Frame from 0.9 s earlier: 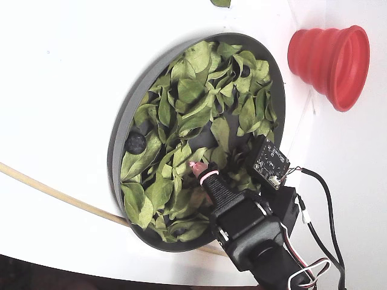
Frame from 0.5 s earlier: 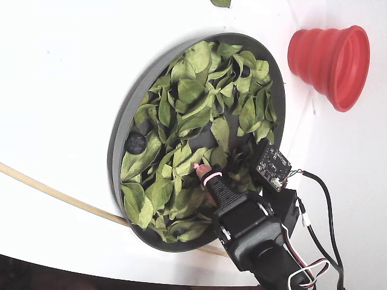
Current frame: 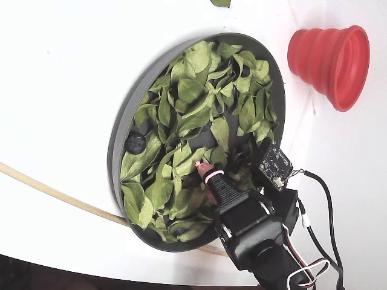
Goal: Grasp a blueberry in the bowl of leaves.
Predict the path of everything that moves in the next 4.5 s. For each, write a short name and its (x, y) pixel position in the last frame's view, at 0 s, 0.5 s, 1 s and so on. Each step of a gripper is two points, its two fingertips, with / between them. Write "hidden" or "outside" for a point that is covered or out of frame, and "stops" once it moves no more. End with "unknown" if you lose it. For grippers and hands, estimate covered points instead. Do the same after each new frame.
gripper: (213, 182)/(210, 175) (203, 183)/(200, 176) (201, 179)/(199, 173) (194, 176)/(192, 171) (190, 178)/(190, 176) (194, 177)/(193, 176) (202, 179)/(202, 178) (205, 181)/(204, 180) (221, 177)/(221, 176) (226, 175)/(226, 174)

